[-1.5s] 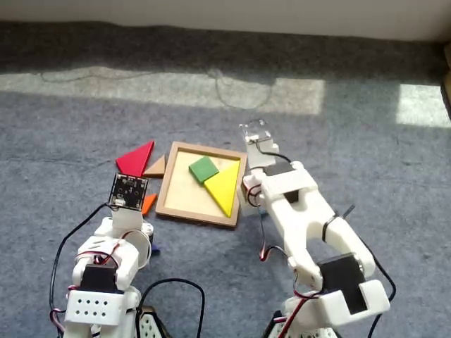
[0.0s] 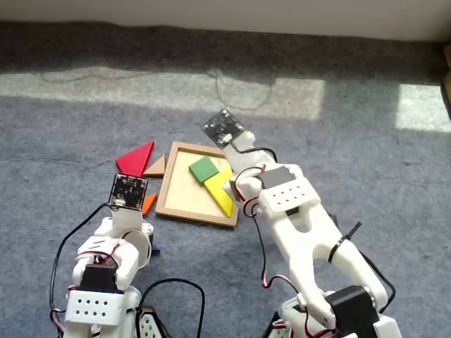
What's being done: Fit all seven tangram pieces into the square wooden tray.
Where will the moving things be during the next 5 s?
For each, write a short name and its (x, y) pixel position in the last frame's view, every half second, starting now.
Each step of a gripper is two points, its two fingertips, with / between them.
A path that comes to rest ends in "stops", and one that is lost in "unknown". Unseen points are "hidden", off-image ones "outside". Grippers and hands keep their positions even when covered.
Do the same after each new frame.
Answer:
small blue triangle: hidden hidden hidden hidden hidden hidden (228, 180) hidden hidden hidden (215, 159)
right gripper: (236, 199)/(249, 190) (232, 198)/(244, 188) (227, 196)/(240, 187) (226, 194)/(238, 185) (227, 192)/(240, 183) (229, 191)/(242, 181) (228, 189)/(241, 180) (222, 189)/(234, 180) (216, 187)/(229, 177) (212, 182)/(225, 173) (210, 174)/(224, 167)

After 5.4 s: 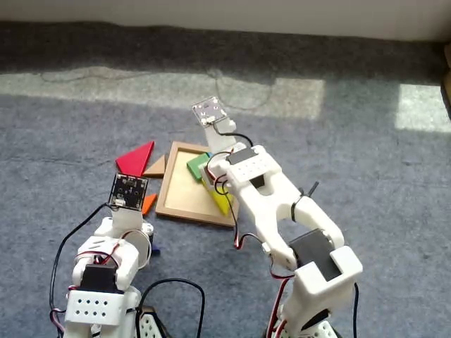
left gripper: (135, 238)/(128, 237) (135, 238)/(128, 237) (135, 238)/(128, 237) (135, 238)/(128, 237) (135, 238)/(128, 237) (135, 238)/(128, 237) (135, 238)/(128, 237) (135, 238)/(128, 237) (134, 230)/(127, 228) (129, 197)/(121, 195) (127, 198)/(115, 193)
right gripper: (209, 172)/(223, 165) (206, 172)/(219, 166) (203, 172)/(216, 166) (208, 173)/(221, 166) (228, 171)/(240, 165) (250, 165)/(262, 161) (266, 157)/(276, 155) (271, 158)/(278, 157) (278, 173)/(282, 173) (289, 169)/(292, 169) (284, 203)/(289, 202)

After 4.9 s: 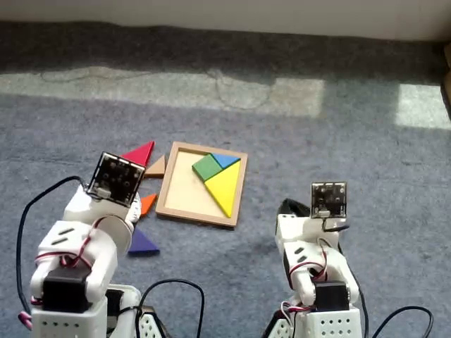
large red triangle: (135, 164) (135, 164) (135, 164) (135, 164) (135, 164) (135, 161) (132, 154) (131, 154) (128, 157) (116, 171) (111, 176)
small brown triangle: (156, 168) (156, 168) (156, 168) (156, 168) (156, 168) (156, 168) (159, 158) (159, 158) (158, 157) (157, 149) (157, 146)
left gripper: (124, 195)/(114, 192) (140, 209)/(120, 197) (154, 215)/(126, 197) (158, 192)/(131, 173) (149, 171)/(123, 154) (146, 180)/(121, 159) (140, 165)/(118, 149) (142, 165)/(114, 149) (144, 159)/(112, 147) (133, 163)/(111, 151) (125, 150)/(109, 140)
right gripper: (285, 199)/(289, 199) (283, 218)/(288, 217) (282, 232)/(287, 231) stops

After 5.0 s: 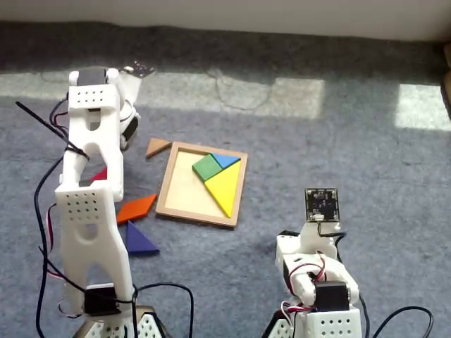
large red triangle: (111, 176) (106, 185) (106, 185) (106, 185) (106, 186) (109, 186) (114, 185) (133, 184) (167, 192) (182, 190) (192, 190)
left gripper: (125, 150)/(109, 140) (118, 167)/(99, 155) (123, 205)/(82, 189) (122, 203)/(83, 186) (114, 187)/(78, 177) (125, 194)/(92, 179) (128, 193)/(99, 176) (147, 193)/(118, 175) (179, 205)/(156, 180) (185, 206)/(175, 175) (199, 206)/(183, 175)

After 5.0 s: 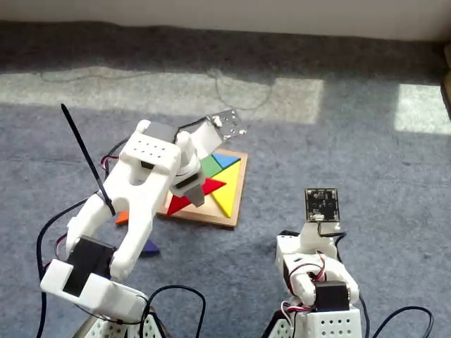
large red triangle: (192, 190) (193, 190) (195, 194) (191, 198) (187, 199) (191, 192) (191, 192) (191, 191) (199, 202) stops
left gripper: (199, 206)/(183, 175) (201, 206)/(185, 175) (204, 209)/(187, 180) (193, 210)/(180, 181) (185, 211)/(175, 183) (186, 207)/(175, 184) (180, 190)/(169, 182) (185, 188)/(175, 181) (191, 202)/(178, 193) (176, 193)/(160, 186) (152, 202)/(129, 194)

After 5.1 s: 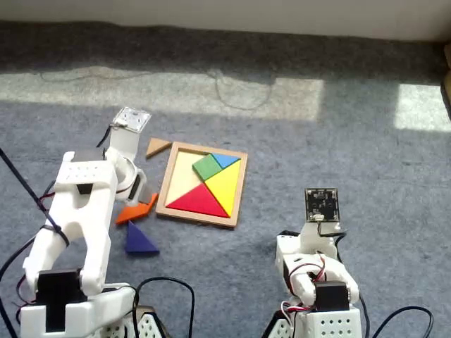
orange parallelogram: (135, 208) (137, 208) (138, 205) (138, 202) (135, 205) (132, 207) (134, 204) (147, 180) (180, 175) stops
left gripper: (147, 204)/(123, 195) (147, 211)/(123, 195) (148, 207)/(127, 193) (148, 206)/(130, 191) (146, 209)/(127, 195) (143, 212)/(124, 198) (144, 207)/(127, 196) (155, 183)/(137, 175) (189, 177)/(171, 171) (190, 179)/(173, 173) (189, 181)/(172, 172)

